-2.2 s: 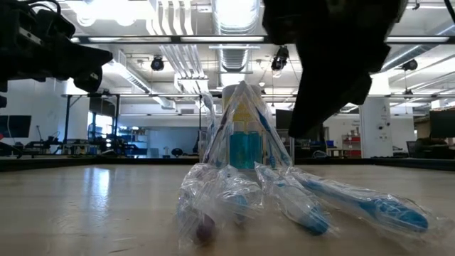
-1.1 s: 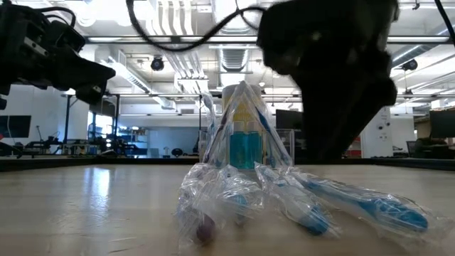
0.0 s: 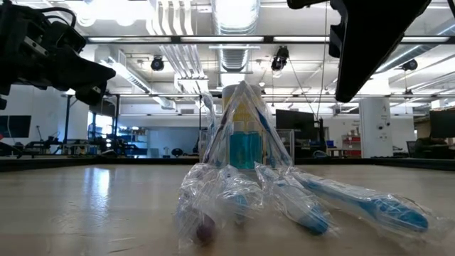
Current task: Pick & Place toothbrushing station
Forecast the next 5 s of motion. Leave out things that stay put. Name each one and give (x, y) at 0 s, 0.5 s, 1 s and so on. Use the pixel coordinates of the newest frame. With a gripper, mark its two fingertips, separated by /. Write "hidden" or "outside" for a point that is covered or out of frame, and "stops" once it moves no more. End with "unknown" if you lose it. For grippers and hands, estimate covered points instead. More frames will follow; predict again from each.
blue toothbrush in plastic wrap: (358, 198) (358, 198) (358, 198) (358, 198) (358, 198) (358, 198) (358, 198) (358, 198) (358, 198) (367, 197) (374, 179)
white and blue toothbrush in plastic wrap: (294, 199) (294, 199) (294, 199) (294, 199) (294, 199) (294, 199) (294, 199) (294, 199) (294, 199) (299, 197) (307, 195)
robot's right gripper: (344, 97)/(342, 103) (342, 87)/(336, 105) (321, 82)/(325, 103) (291, 63)/(295, 84) (291, 62)/(295, 84) (290, 61)/(294, 85) (256, 72)/(265, 90) (282, 101)/(283, 103) (293, 148)/(311, 157) (285, 177)/(306, 180) (310, 183)/(327, 182)

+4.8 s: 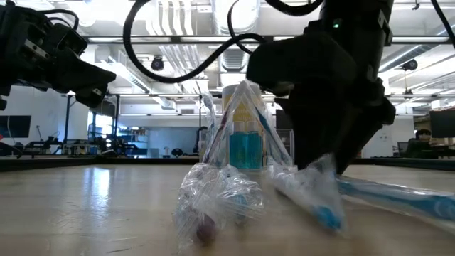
blue toothbrush in plastic wrap: (380, 195) (365, 155) (350, 115) (336, 61) (340, 19) (361, 29) (369, 44) (369, 50) (359, 45) (317, 42) (288, 74)
white and blue toothbrush in plastic wrap: (308, 194) (306, 197) (303, 201) stops
robot's left gripper: (110, 87)/(108, 86) (110, 87)/(108, 86) (110, 88)/(108, 86) (110, 88)/(108, 87) (110, 90)/(109, 89) (111, 88)/(110, 87) (112, 87)/(110, 86) (118, 86)/(117, 85) (119, 77)/(119, 77) (121, 74)/(120, 73) (121, 74)/(120, 73)
robot's right gripper: (307, 188)/(325, 187) (331, 207)/(342, 202) (302, 175)/(302, 175) (265, 5)/(265, 5) outside outside (365, 10)/(365, 10) (370, 21)/(369, 22) (367, 5)/(367, 6) (314, 1)/(314, 2) (277, 52)/(277, 52)

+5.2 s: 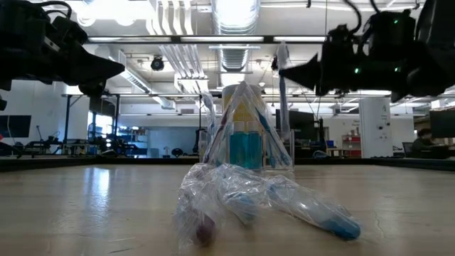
blue toothbrush in plastic wrap: (284, 93) (277, 116) (275, 124) stops
robot's left gripper: (121, 75)/(120, 74) (121, 76)/(120, 75) (121, 79)/(120, 78) (121, 80)/(120, 79) (121, 80)/(120, 79) (121, 80)/(120, 79) (120, 77)/(119, 76) (119, 81)/(118, 80) stops
robot's right gripper: (278, 72)/(278, 73) (270, 100)/(270, 101) (267, 109)/(267, 109) (268, 100)/(270, 103) (271, 65)/(271, 75) (293, 3)/(278, 17) (275, 16)/(273, 18) (275, 47)/(274, 47) (284, 39)/(284, 39) (275, 101)/(275, 101) (268, 148)/(272, 149)

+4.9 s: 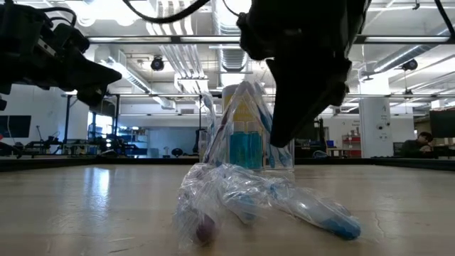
white and blue toothbrush in plastic wrap: (302, 203) (302, 203) (312, 202) (335, 189) (301, 119) (231, 42) (202, 39) (190, 41) (193, 45) (193, 46) (185, 46)
robot's left gripper: (118, 82)/(116, 81) (117, 84)/(116, 83) (117, 84)/(116, 83) (117, 84)/(116, 83) (118, 78)/(117, 77) (114, 40)/(112, 39) (138, 50)/(129, 40) (172, 28)/(159, 9) (200, 42)/(191, 24) (199, 32)/(192, 20) (195, 27)/(193, 25)
robot's right gripper: (278, 145)/(280, 146) (250, 159)/(265, 162) (259, 195)/(273, 192) (284, 207)/(285, 205) (276, 133)/(277, 133) outside (201, 7)/(201, 7) (192, 3)/(192, 3) (194, 14)/(194, 14) (194, 19)/(194, 19) (196, 13)/(196, 13)

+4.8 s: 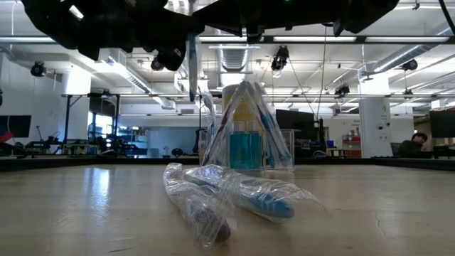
white and blue toothbrush in plastic wrap: (193, 47) (173, 46) (152, 44) (132, 43) (166, 60) (200, 78) (211, 101) (213, 117) (211, 121) stops
robot's left gripper: (198, 25)/(196, 23) (171, 12)/(170, 10) (135, 10)/(133, 8) (136, 18)/(134, 17) (166, 22)/(165, 21) (203, 53)/(203, 52) (213, 90)/(213, 89) (214, 111)/(214, 111) (212, 115)/(213, 114) (209, 122)/(212, 118) (193, 115)/(199, 109)
robot's right gripper: (194, 18)/(194, 18) (219, 4)/(219, 4) outside (334, 19)/(334, 19) (341, 27)/(341, 27) (338, 39)/(338, 39) (335, 42)/(335, 42) (334, 47)/(334, 47) (333, 50)/(333, 50) (333, 50)/(333, 50) (331, 57)/(331, 57)

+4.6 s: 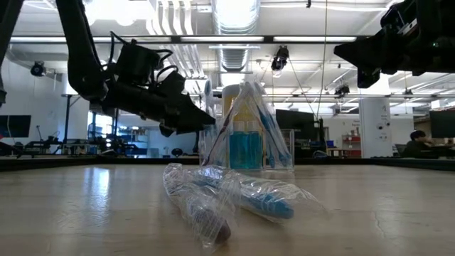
blue toothbrush in plastic wrap: (245, 193) (245, 193) (245, 193) (245, 193) (245, 193) (245, 193) (245, 193) (245, 193) (249, 192) (270, 187) (279, 76)
robot's left gripper: (207, 122)/(211, 118) (188, 115)/(194, 108) (159, 86)/(158, 79) (132, 57)/(132, 57) (120, 65)/(119, 65) (118, 79)/(117, 78) (116, 83)/(116, 82) (114, 82)/(113, 82) (112, 86)/(112, 86) stops
robot's right gripper: (333, 50)/(333, 50) (331, 56)/(331, 56) (331, 56)/(331, 56) (334, 48)/(334, 48) (328, 49)/(328, 49) (283, 51)/(283, 51) (219, 84)/(219, 84) (169, 134)/(183, 140) (192, 178)/(219, 178) (219, 193)/(228, 191) (209, 81)/(210, 81)

